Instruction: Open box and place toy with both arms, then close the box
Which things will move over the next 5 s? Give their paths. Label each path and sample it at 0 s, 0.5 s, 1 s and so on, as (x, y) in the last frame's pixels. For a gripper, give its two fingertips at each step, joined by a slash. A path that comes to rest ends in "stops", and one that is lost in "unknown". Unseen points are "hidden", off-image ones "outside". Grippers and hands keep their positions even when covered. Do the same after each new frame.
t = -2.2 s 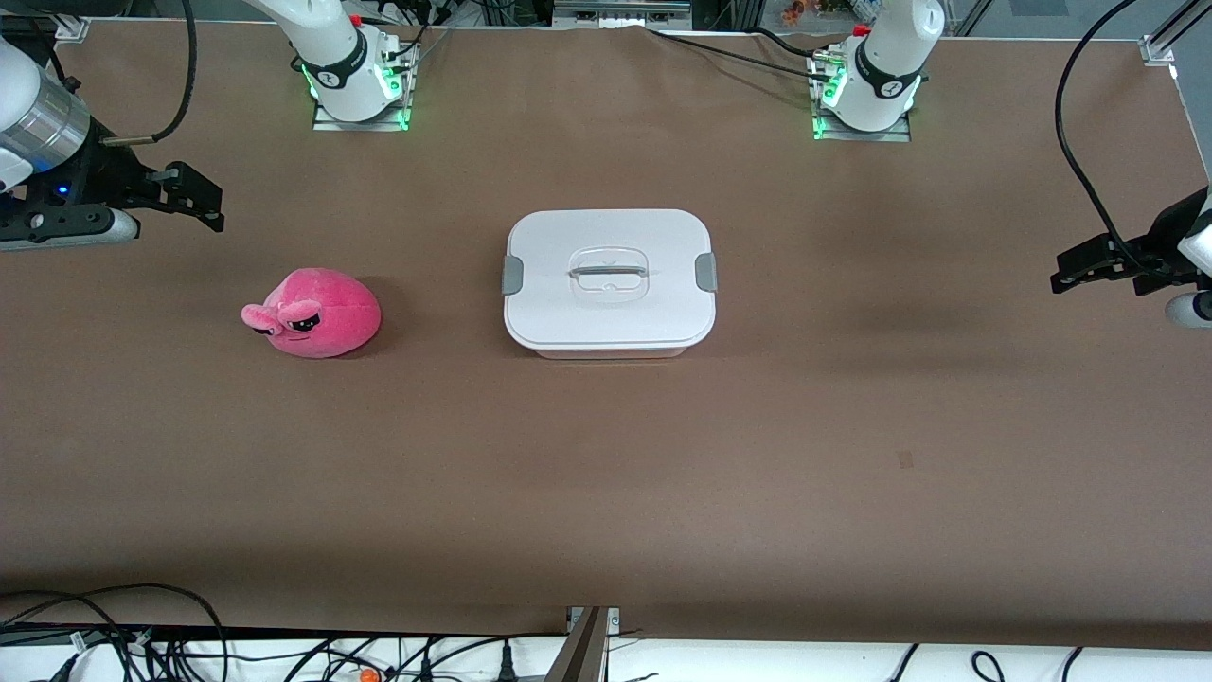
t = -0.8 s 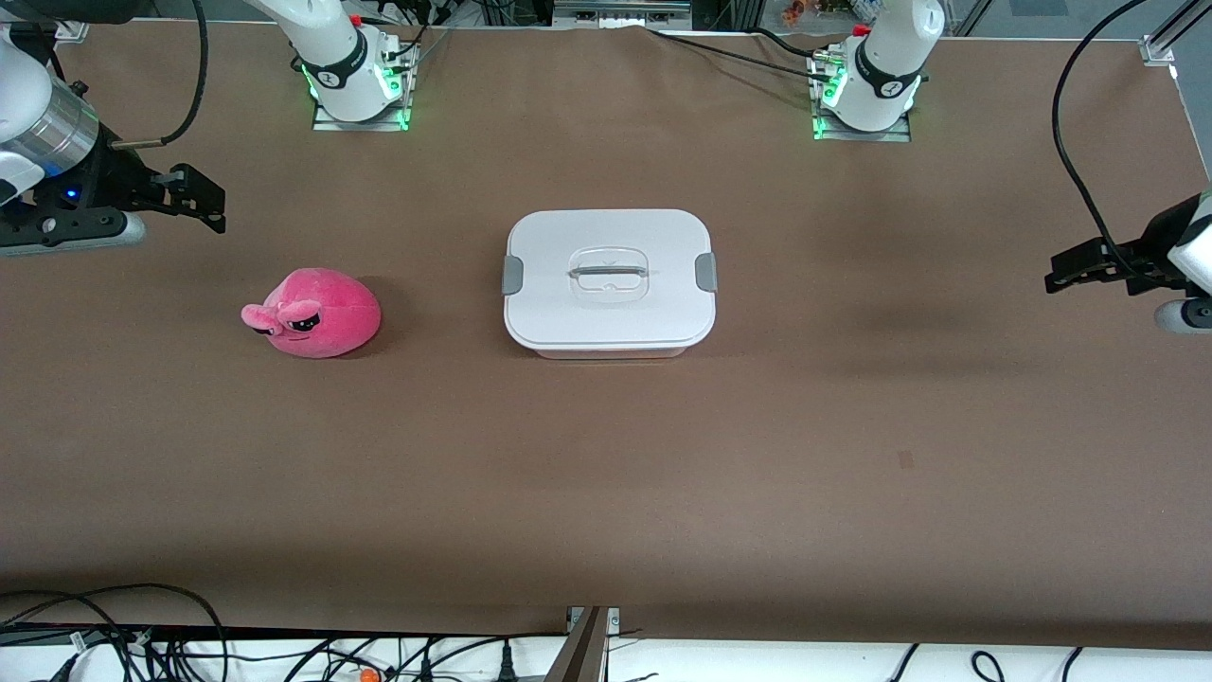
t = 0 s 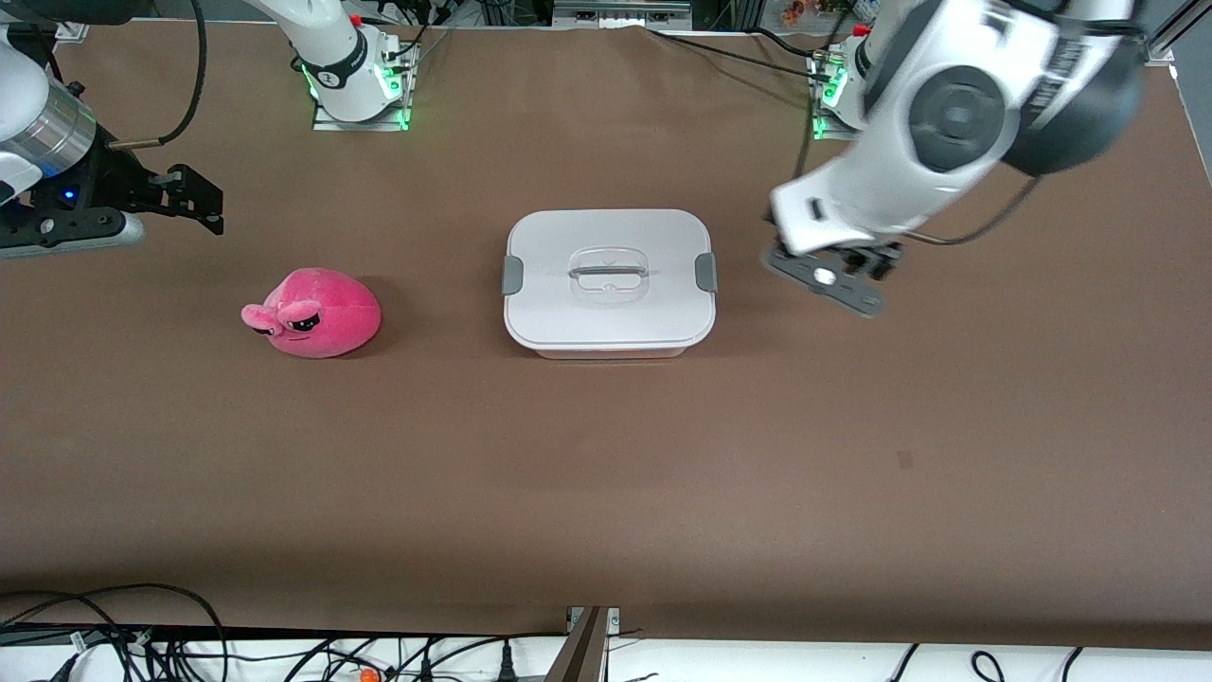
white box lid with grey clips: (610, 278) (610, 278) (610, 278) (610, 278) (610, 278) (610, 278) (625, 277) (717, 290) (930, 343) (1047, 346) (1066, 343)
robot's left gripper: (777, 233)/(838, 265) (647, 210)/(692, 252) (602, 229)/(626, 277) (601, 235)/(614, 284) (607, 249)/(615, 293) (610, 269)/(611, 277) (612, 262)/(612, 266) (696, 265)/(697, 270) (947, 332)/(949, 336) (1050, 338)/(1053, 343) (1075, 336)/(1077, 341)
robot's right gripper: (139, 236)/(217, 228) (143, 237)/(220, 229) (158, 241)/(232, 232) (151, 221)/(223, 212) (153, 223)/(223, 214) (164, 233)/(232, 225) (212, 269)/(274, 263) (248, 290)/(304, 285) (267, 312)/(320, 306) (284, 319)/(317, 316) (293, 317)/(303, 314)

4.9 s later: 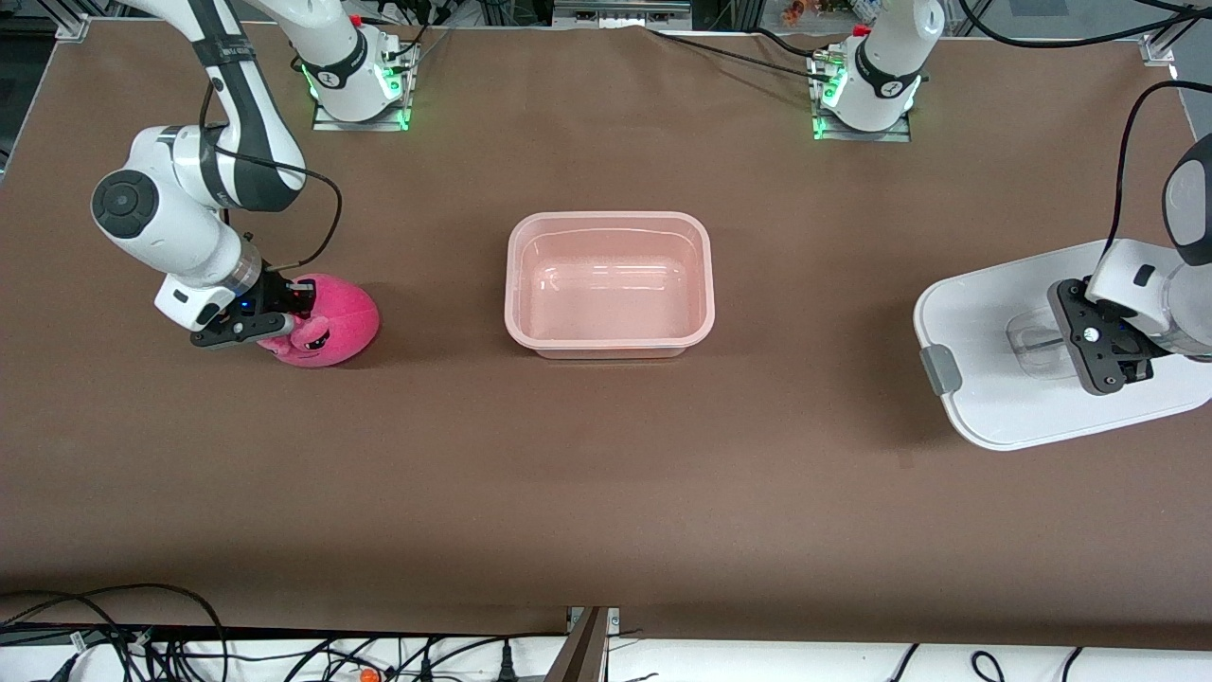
white box lid with grey clips: (1068, 343) (1048, 346) (1042, 347) (1037, 347) (1036, 347) (1031, 345) (1030, 345) (1030, 345) (1024, 345) (936, 333) (783, 290)
pink plush toy: (318, 320) (343, 289) (430, 266) (521, 255) (554, 257) (571, 282) (578, 291) (600, 294) (619, 296) stops
robot's left gripper: (1076, 336)/(1078, 341) (1059, 337)/(1061, 342) (1050, 338)/(1052, 343) (1047, 339)/(1049, 344) (1046, 339)/(1048, 344) (1042, 336)/(1044, 341) (1042, 336)/(1044, 341) (1042, 336)/(1043, 341) (1039, 336)/(1041, 341) (956, 332)/(957, 337) (799, 281)/(799, 286)
robot's right gripper: (293, 318)/(304, 316) (314, 288)/(320, 286) (433, 249)/(439, 245) (539, 242)/(542, 237) (573, 248)/(574, 243) (587, 265)/(589, 260) (595, 287)/(600, 267) (550, 325)/(577, 279) (406, 318)/(462, 273) (225, 263)/(298, 230) (186, 232)/(258, 217)

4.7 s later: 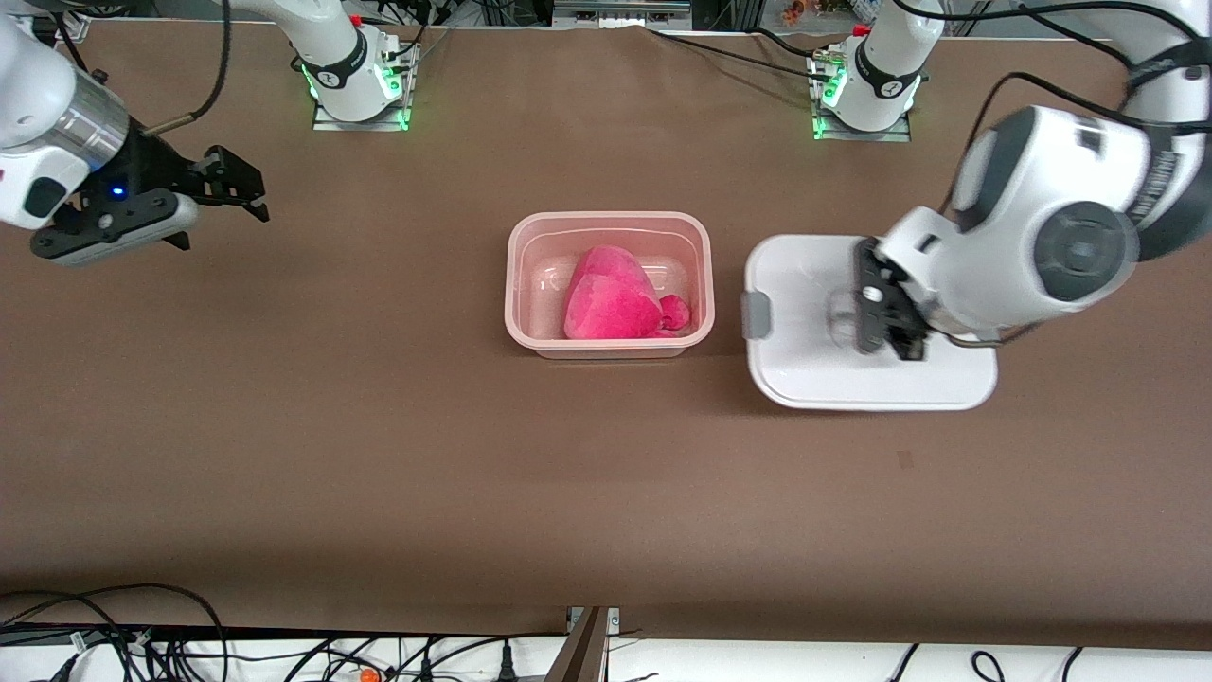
white box lid with grey clips: (871, 322) (717, 266) (638, 257) (614, 256) (606, 261) (599, 268) (603, 273) stops
robot's left gripper: (885, 315)/(885, 320) (726, 257)/(726, 262) (629, 246)/(628, 250) (617, 238)/(617, 242) (606, 253)/(606, 257) (599, 259)/(599, 263) (601, 265)/(601, 269) (605, 263)/(605, 267) stops
robot's right gripper: (191, 242)/(263, 217) (163, 231)/(236, 223) (132, 233)/(207, 228) (132, 234)/(206, 230) (133, 235)/(207, 231) (141, 241)/(215, 236) stops

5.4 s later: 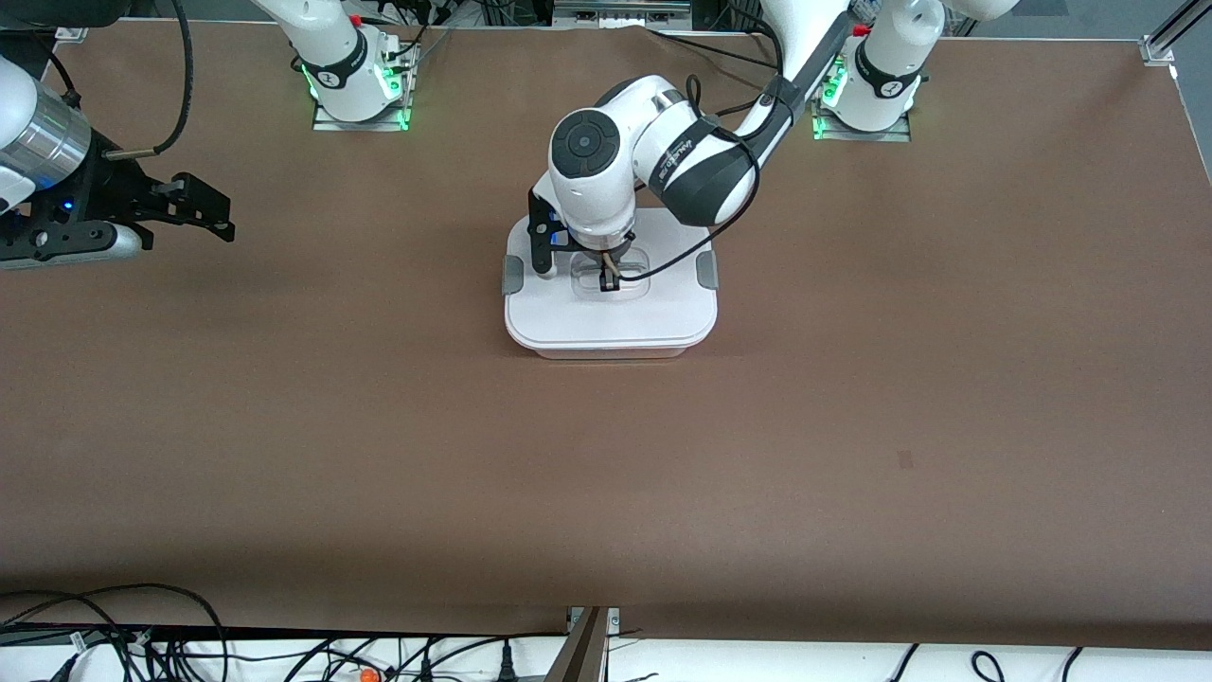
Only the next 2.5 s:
robot's left gripper: (611, 268)/(612, 271) (610, 270)/(610, 273) (609, 265)/(612, 283) (649, 291)/(668, 346) (823, 369)/(875, 424) (1050, 350)/(1139, 385)

